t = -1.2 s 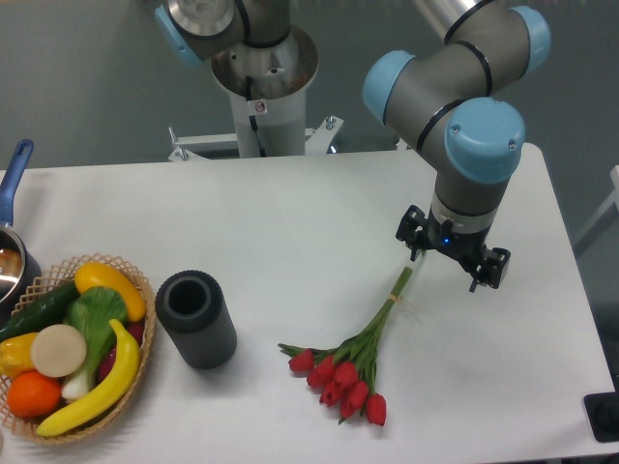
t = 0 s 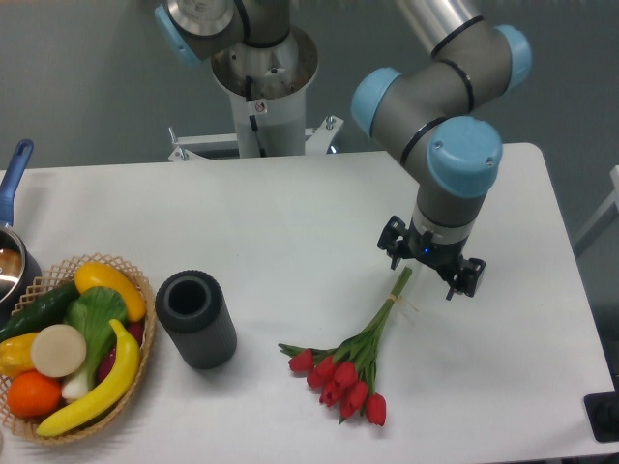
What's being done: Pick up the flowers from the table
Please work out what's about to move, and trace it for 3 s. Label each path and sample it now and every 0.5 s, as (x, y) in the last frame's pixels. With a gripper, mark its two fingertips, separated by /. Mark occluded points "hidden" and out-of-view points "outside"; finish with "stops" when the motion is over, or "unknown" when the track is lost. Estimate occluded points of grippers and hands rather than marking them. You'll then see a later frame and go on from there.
bunch of red tulips: (354, 359) (354, 359) (354, 359) (354, 359) (367, 355) (383, 350) (402, 344)
robot gripper: (393, 268)/(449, 299) (372, 289)/(424, 318) (358, 313)/(408, 341) (351, 332)/(391, 354) (370, 326)/(390, 337) (390, 319)/(402, 325) (412, 310)/(424, 317)

